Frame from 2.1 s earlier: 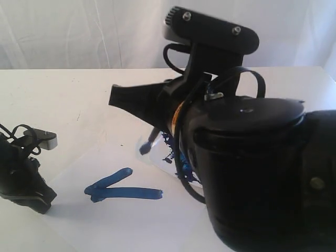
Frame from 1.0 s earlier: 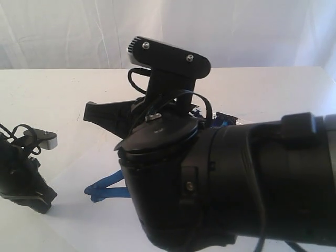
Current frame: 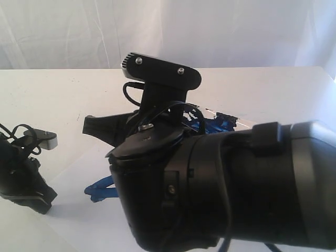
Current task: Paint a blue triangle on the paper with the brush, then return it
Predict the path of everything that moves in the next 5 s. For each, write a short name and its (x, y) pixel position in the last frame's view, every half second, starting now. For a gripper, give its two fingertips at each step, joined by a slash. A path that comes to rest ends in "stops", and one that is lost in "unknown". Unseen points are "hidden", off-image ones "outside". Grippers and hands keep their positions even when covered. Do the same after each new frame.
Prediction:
robot's right gripper: (146, 122)/(154, 124) (156, 130)/(164, 132) (152, 138)/(160, 139) (157, 144)/(165, 146) (162, 146)/(171, 147) (167, 151)/(175, 152) (171, 158)/(180, 159) (173, 154)/(183, 155) (156, 144)/(165, 145) (160, 150)/(170, 151) (178, 157)/(187, 158)

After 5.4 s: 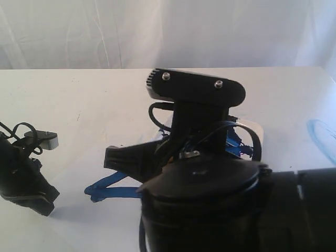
black paintbrush: hidden (220, 64) (293, 17) (270, 2) (229, 36) (217, 93) (221, 94) (229, 114) (235, 128) (235, 125) (235, 125)
white dish of blue paint: (206, 149) (206, 149) (206, 149) (206, 149) (206, 149) (206, 149) (206, 149) (207, 155) (208, 160) stops
robot's left gripper: (49, 213)/(51, 213) (52, 200)/(54, 201) (34, 128)/(36, 129) outside outside (1, 184)/(3, 185) (2, 177)/(4, 178) stops
robot's right gripper: (177, 150)/(186, 152) (212, 68)/(223, 71) outside outside outside (241, 58)/(246, 61) (245, 64)/(249, 67) (257, 96)/(261, 100) (257, 107)/(261, 111) (255, 101)/(269, 114) (288, 49)/(288, 49)

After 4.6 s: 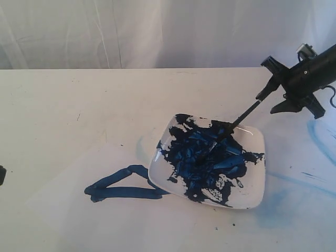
robot's right gripper: (256, 98)/(270, 112) (293, 30)/(293, 30) outside outside outside outside outside outside outside outside outside

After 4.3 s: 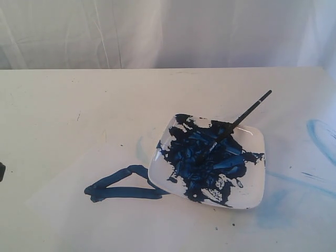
robot's left gripper: (2, 173)/(4, 174) (2, 173)/(4, 174) (2, 173)/(4, 174) outside outside outside outside outside outside outside outside

